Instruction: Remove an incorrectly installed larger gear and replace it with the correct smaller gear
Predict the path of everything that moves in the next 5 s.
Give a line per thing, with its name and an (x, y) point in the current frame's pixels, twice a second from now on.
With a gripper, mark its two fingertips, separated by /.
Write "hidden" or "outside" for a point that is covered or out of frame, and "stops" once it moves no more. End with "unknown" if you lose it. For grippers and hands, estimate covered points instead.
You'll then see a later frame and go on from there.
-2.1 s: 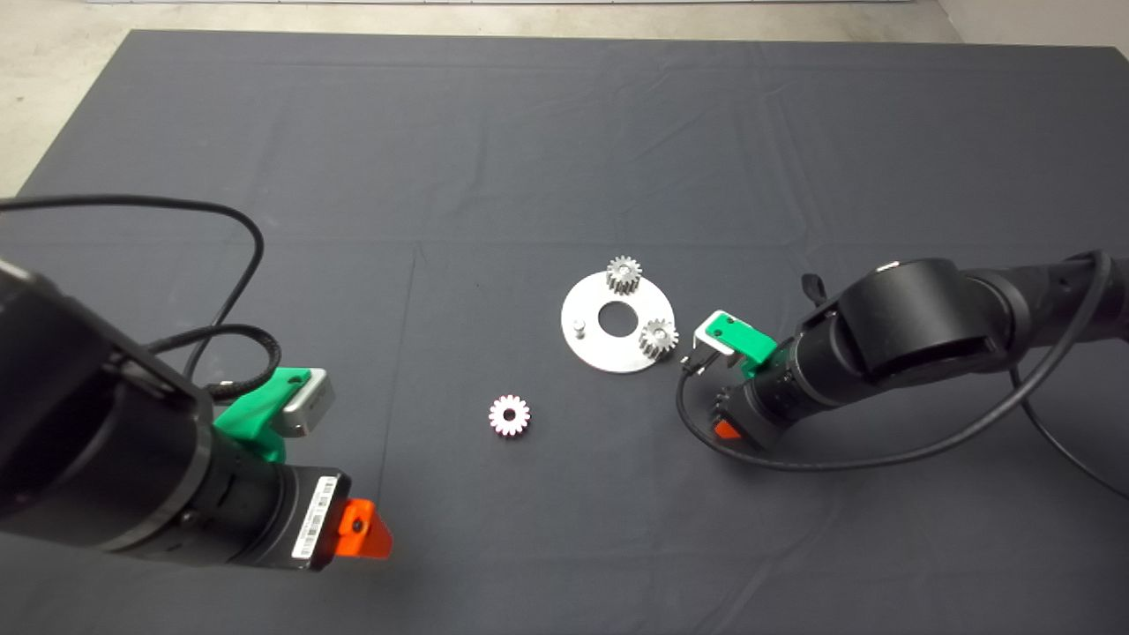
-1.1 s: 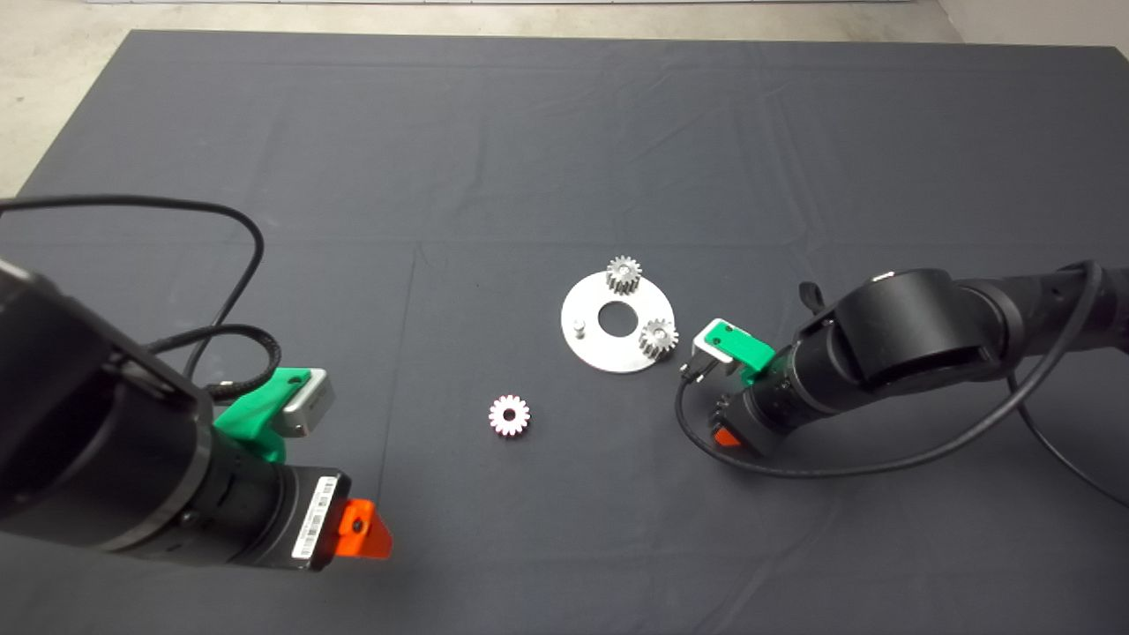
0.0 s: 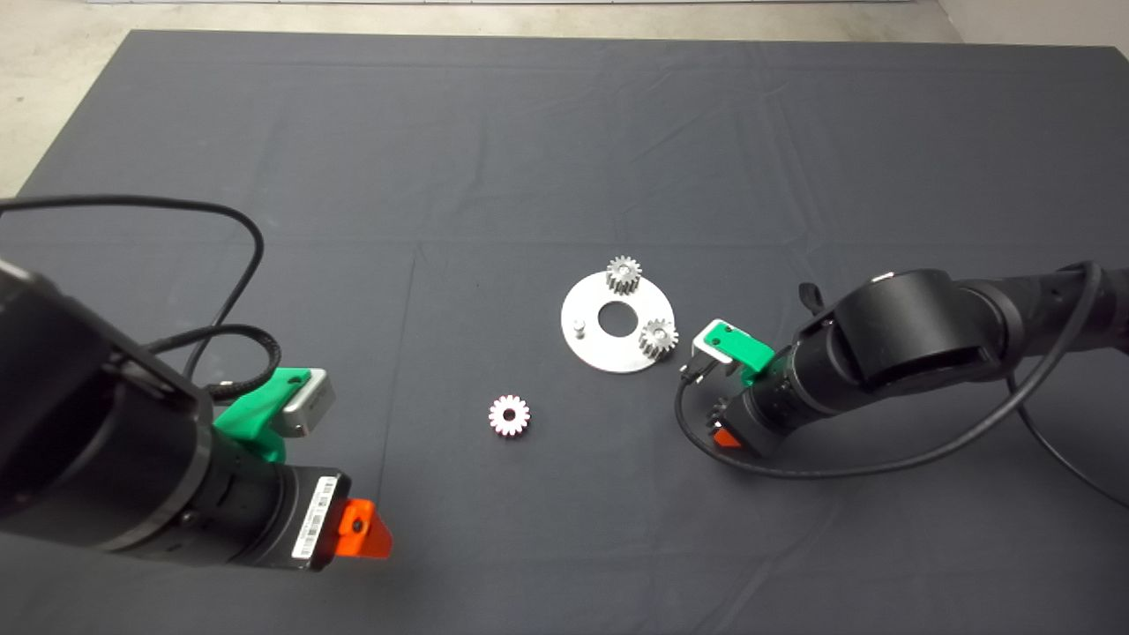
left gripper: (390, 550)/(293, 536) (402, 544)/(304, 529) (413, 537)/(315, 522) (513, 480)/(414, 462) (580, 438)/(480, 419) (569, 428)/(466, 413) (562, 426)/(459, 415) (559, 426)/(456, 417) (556, 425)/(456, 418) stops
right gripper: (716, 443)/(736, 406) (727, 403)/(746, 370) (738, 363)/(756, 334) (785, 355)/(800, 327) (870, 394)/(883, 364) (892, 404)/(904, 374) stops

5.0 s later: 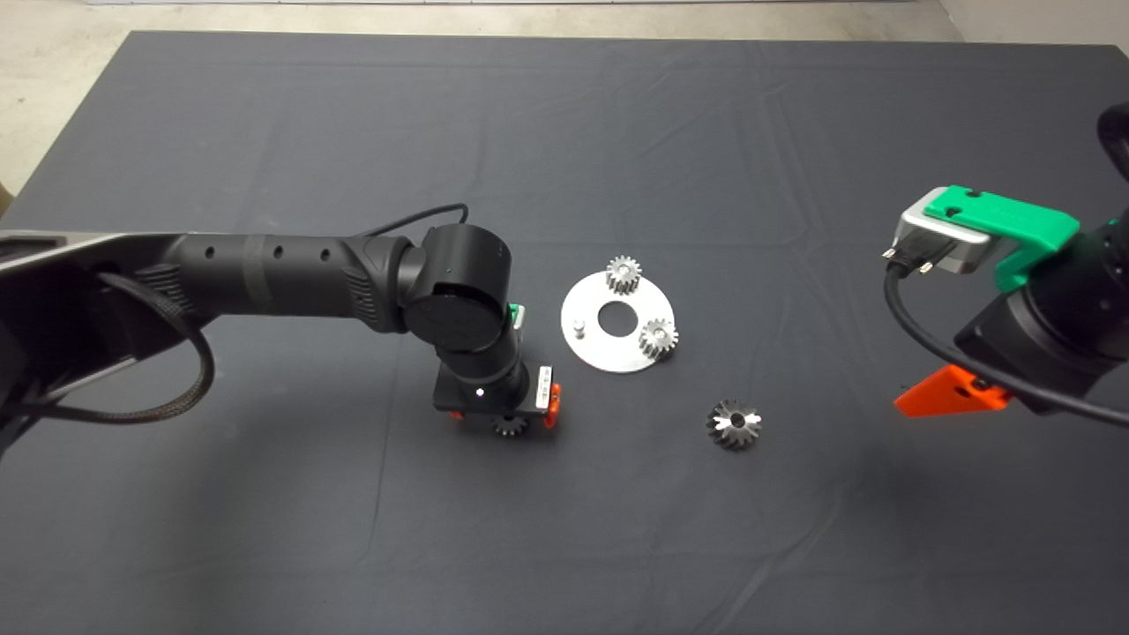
small silver gear: (508, 416) (508, 416) (508, 416) (510, 416) (513, 418) (515, 420) (515, 420) (515, 414) (513, 358) (521, 331) (533, 325)
left gripper: (549, 427)/(460, 418) (554, 429)/(474, 420) (556, 430)/(483, 422) (548, 432)/(485, 422) (542, 430)/(489, 422) (538, 430)/(492, 422) (538, 430)/(492, 422) (538, 425)/(492, 416) (535, 367)/(490, 358) (542, 340)/(498, 333) (555, 333)/(511, 327)

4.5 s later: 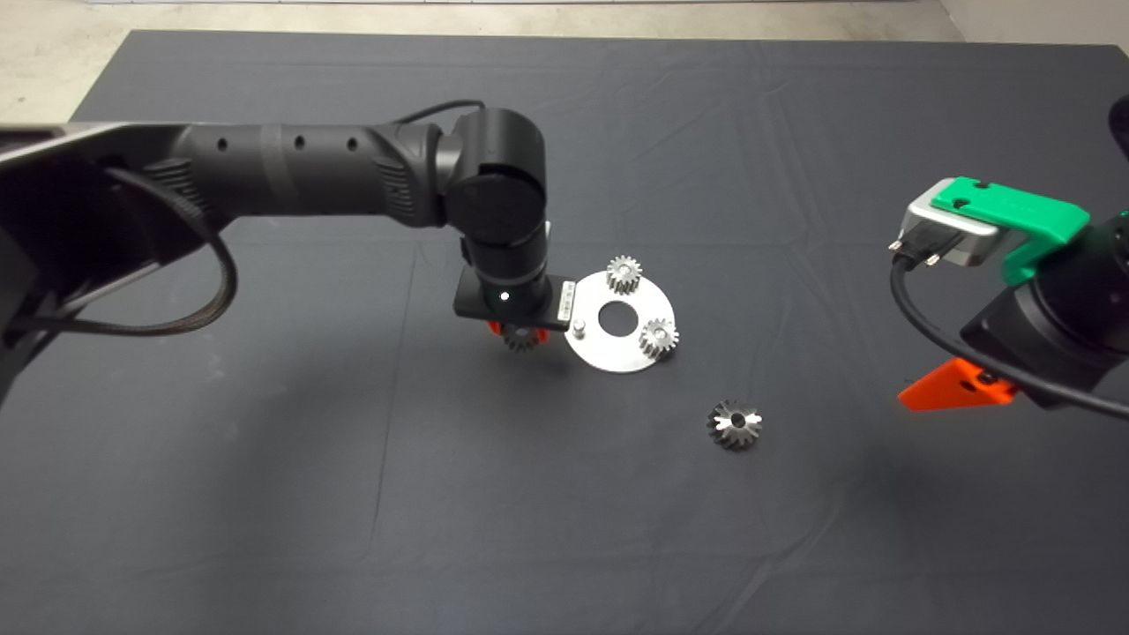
small silver gear: (520, 332) (532, 325) (544, 318) (556, 312) (567, 314) stops
left gripper: (542, 340)/(497, 333) (554, 334)/(510, 327) (567, 327)/(523, 321) (579, 321)/(535, 316) (591, 320)/(545, 315) stops

